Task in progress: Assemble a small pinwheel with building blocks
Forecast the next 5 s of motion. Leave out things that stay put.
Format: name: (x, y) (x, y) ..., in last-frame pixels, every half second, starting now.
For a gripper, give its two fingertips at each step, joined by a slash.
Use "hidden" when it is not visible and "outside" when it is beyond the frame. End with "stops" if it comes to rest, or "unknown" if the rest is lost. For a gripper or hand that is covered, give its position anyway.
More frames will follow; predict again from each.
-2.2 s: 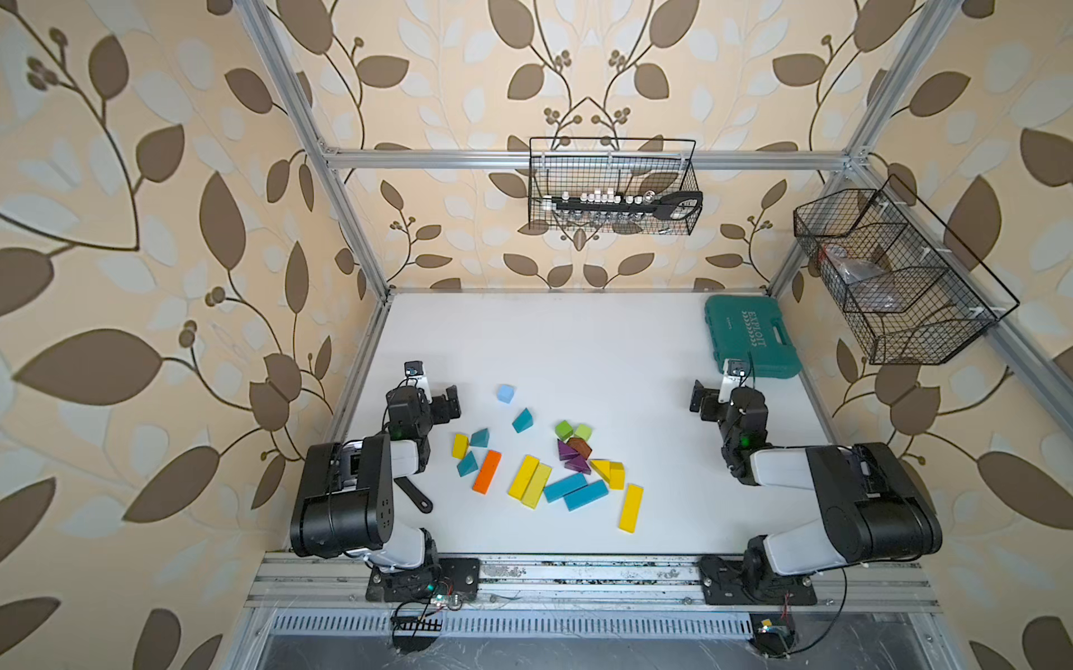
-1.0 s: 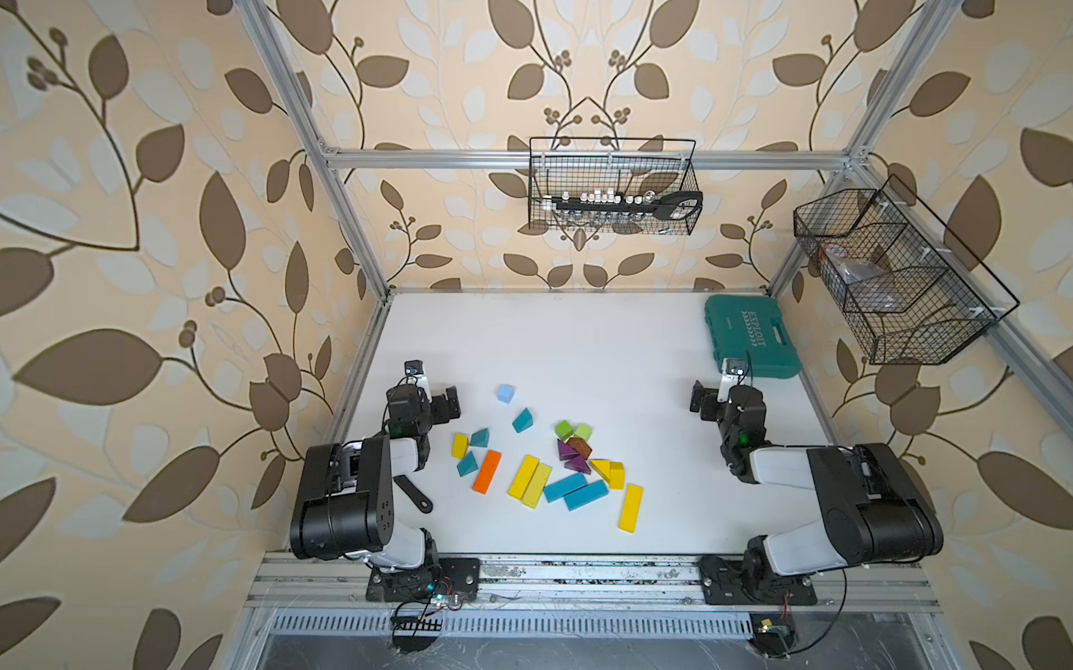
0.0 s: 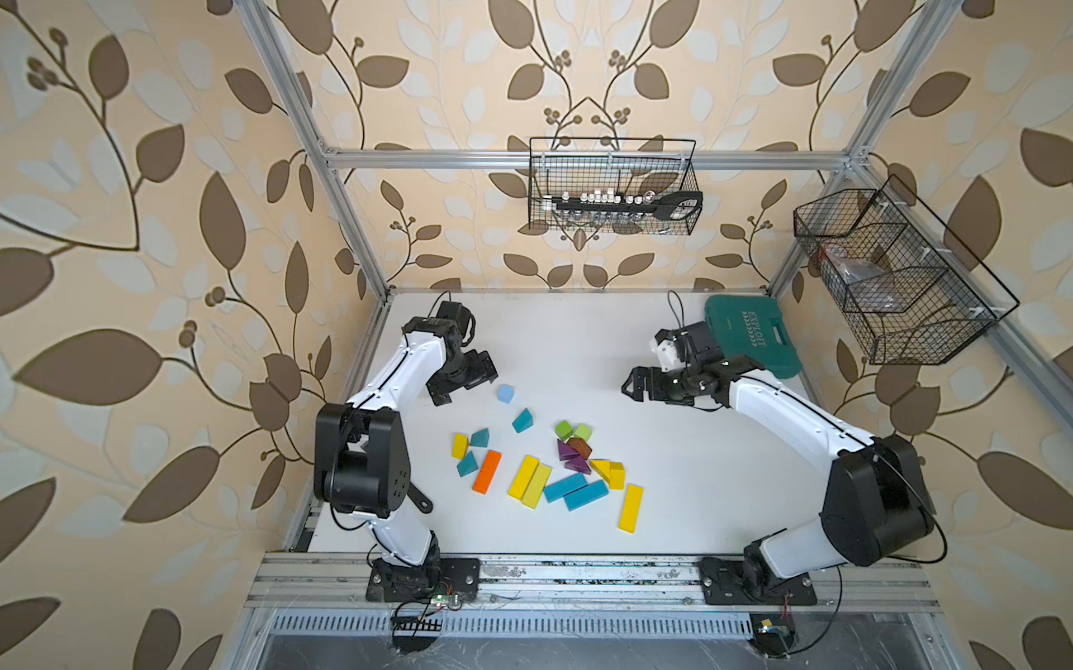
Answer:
light blue cube: (505, 394) (505, 394) (505, 394) (504, 394) (502, 392) (505, 374) (508, 366) (508, 368) hidden hidden hidden
robot's left gripper: (452, 394)/(489, 377) (478, 395)/(516, 388) (480, 396)/(516, 392) (490, 393)/(515, 392) (497, 396)/(508, 395) (504, 366)/(515, 366) (501, 371)/(519, 371) (483, 376)/(517, 373) (504, 426)/(539, 428) (508, 425)/(534, 426) (511, 414)/(527, 414)
robot's right gripper: (623, 390)/(658, 394) (596, 430)/(629, 423) (599, 435)/(634, 421) (598, 429)/(630, 416) stops

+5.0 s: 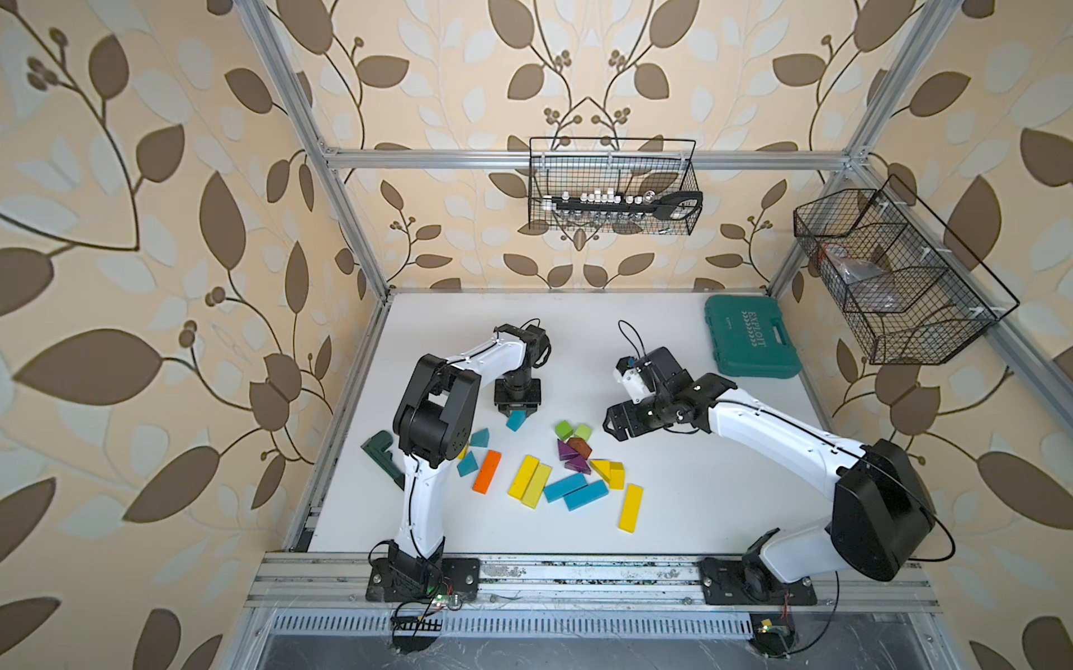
teal triangular block: (516, 419) (518, 425) (534, 399) (547, 393) (549, 390) (547, 387) (547, 389) (552, 391) (557, 394) stops
robot's left gripper: (511, 414)/(527, 414) (513, 418)/(525, 417) (533, 385)/(543, 379) (543, 388)/(552, 381) (550, 385)/(557, 377) (546, 386)/(556, 376) (546, 389)/(555, 380) (544, 392)/(553, 383) (541, 408)/(550, 399) (528, 398)/(549, 386) (540, 401)/(567, 394)
robot's right gripper: (605, 428)/(635, 418) (595, 430)/(624, 419) (556, 431)/(575, 422) (546, 398)/(561, 394) (543, 394)/(556, 392) (546, 395)/(552, 394) (547, 395)/(551, 395) (551, 398)/(552, 398) (559, 415)/(560, 415) (580, 418)/(596, 414) (595, 410)/(626, 408)

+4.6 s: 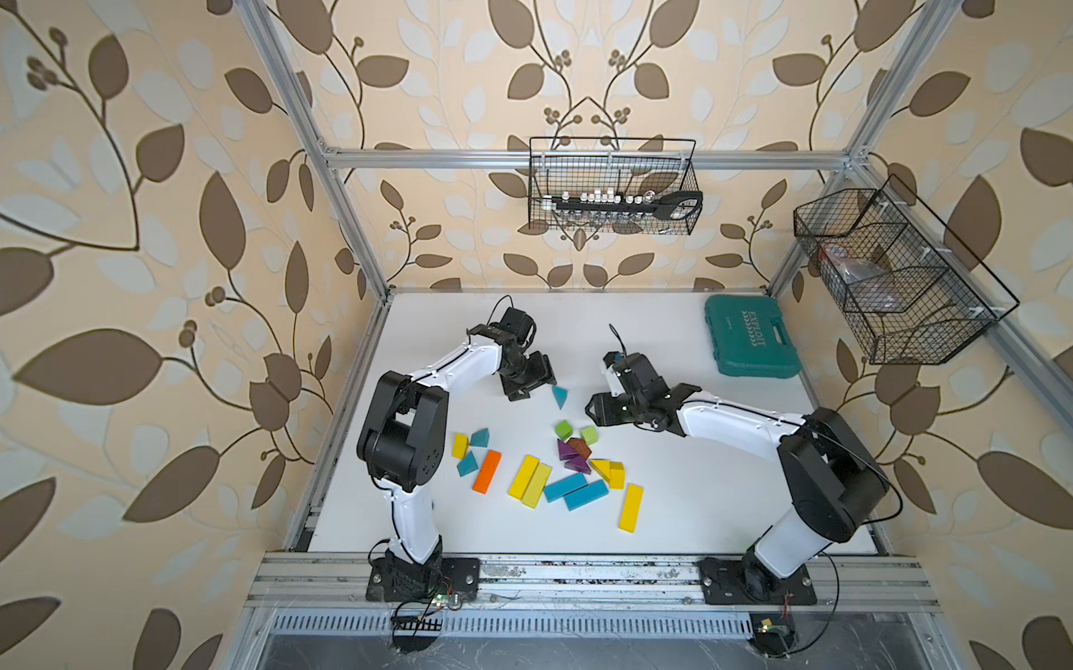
teal triangular block: (560, 395) (558, 397) (548, 399) (522, 397) (496, 395) (474, 394) (474, 396) (475, 396) (476, 389) (476, 383) (477, 379)
robot's left gripper: (531, 393)/(555, 381) (541, 401)/(567, 394) (545, 401)/(557, 399) (504, 407)/(514, 403) (476, 399)/(486, 392) (464, 399)/(482, 382) (445, 408)/(475, 390) (448, 419)/(473, 406) (452, 407)/(478, 393) (449, 401)/(482, 386) (454, 395)/(483, 383)
robot's right gripper: (586, 412)/(606, 409) (595, 410)/(627, 408) stops

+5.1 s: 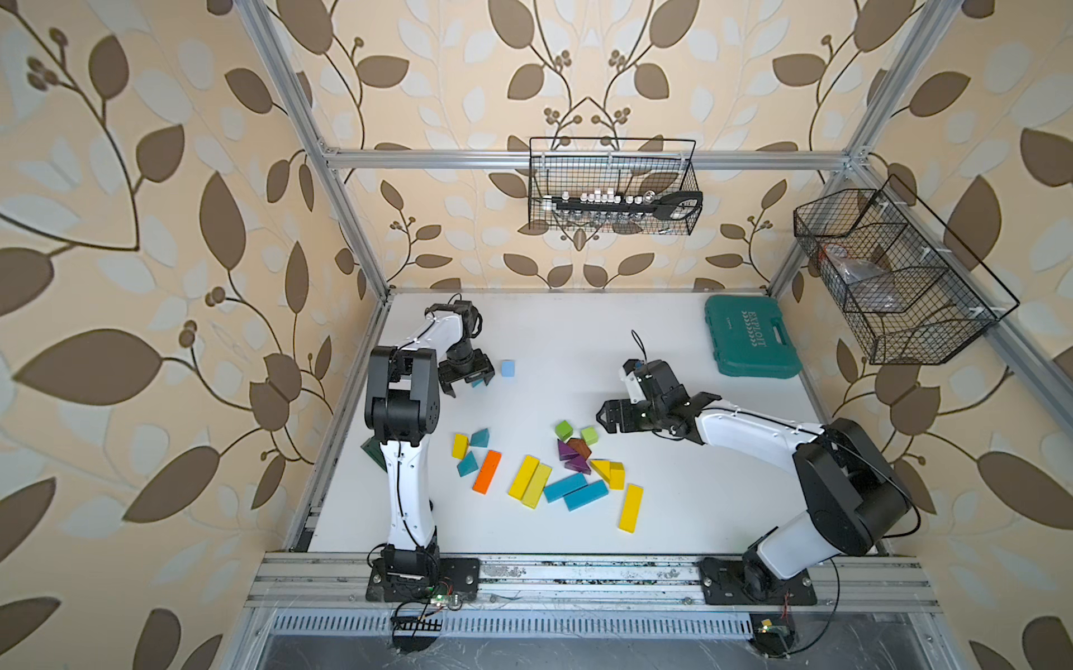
robot's left gripper: (455, 392)/(484, 381) (461, 385)/(488, 374) (465, 370)/(490, 359) (471, 372)/(487, 365) (478, 370)/(493, 364) (480, 370)/(502, 361) (485, 369)/(508, 357) (455, 364)/(484, 345) (443, 385)/(474, 363) stops
robot's right gripper: (598, 418)/(630, 416) (598, 420)/(630, 417) (597, 420)/(628, 418) (596, 421)/(627, 419) (596, 423)/(627, 421) (596, 424)/(627, 422) (596, 424)/(625, 422) (536, 392)/(564, 384) (518, 381)/(540, 366) (509, 371)/(521, 360) (510, 373)/(517, 366)

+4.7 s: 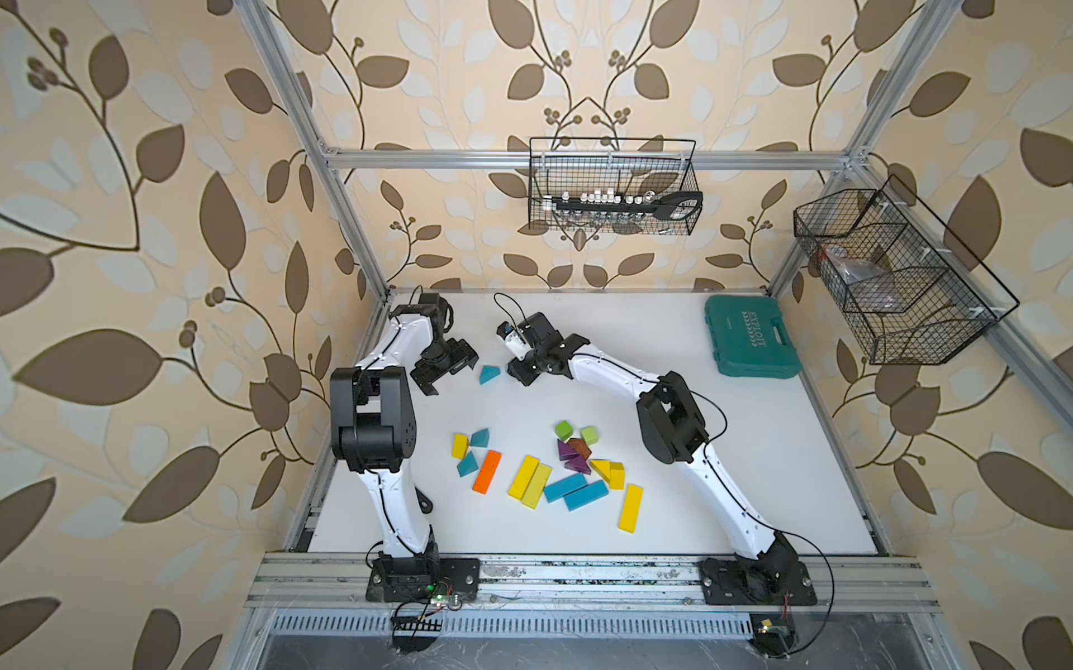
robot's left gripper: (438, 387)/(469, 364) (437, 388)/(469, 365) (437, 388)/(469, 365) (438, 388)/(470, 366) (490, 368)/(522, 360) (502, 368)/(525, 367) (510, 367)/(526, 368) (509, 370)/(520, 370) (505, 368)/(515, 368) (499, 366)/(517, 366) (491, 358)/(516, 357)
robot's right gripper: (509, 371)/(518, 363) (509, 375)/(515, 367) (514, 378)/(520, 367) (516, 380)/(531, 361) (574, 375)/(607, 367) (590, 398)/(624, 393) stops

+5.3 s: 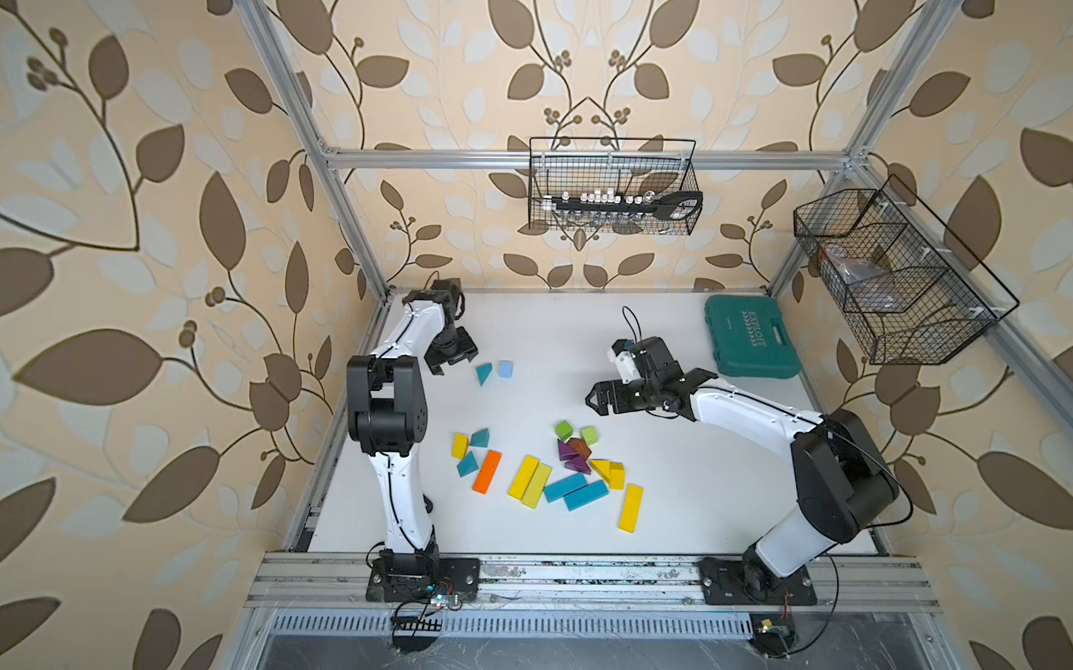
small yellow triangular block: (459, 446) (459, 446) (459, 446) (459, 446) (459, 446) (459, 446) (472, 433) (494, 412) (516, 390) (546, 382) (558, 382)
robot's left gripper: (447, 368)/(471, 357) (467, 370)/(481, 361) (477, 367)/(489, 359) (481, 365)/(495, 357) (438, 386)/(471, 365) (447, 448)/(477, 434) (445, 450)/(465, 441) (446, 440)/(457, 434) (477, 394)/(486, 387) (539, 377)/(546, 371) (552, 377)/(558, 371)
robot's right gripper: (587, 401)/(620, 397) (587, 402)/(619, 398) (586, 403)/(618, 399) (586, 404)/(618, 400) (589, 409)/(621, 404) (594, 417)/(626, 410) (596, 422)/(629, 415) (595, 424)/(627, 416) (577, 436)/(604, 418) (546, 412)/(566, 393) (554, 401)/(567, 373)

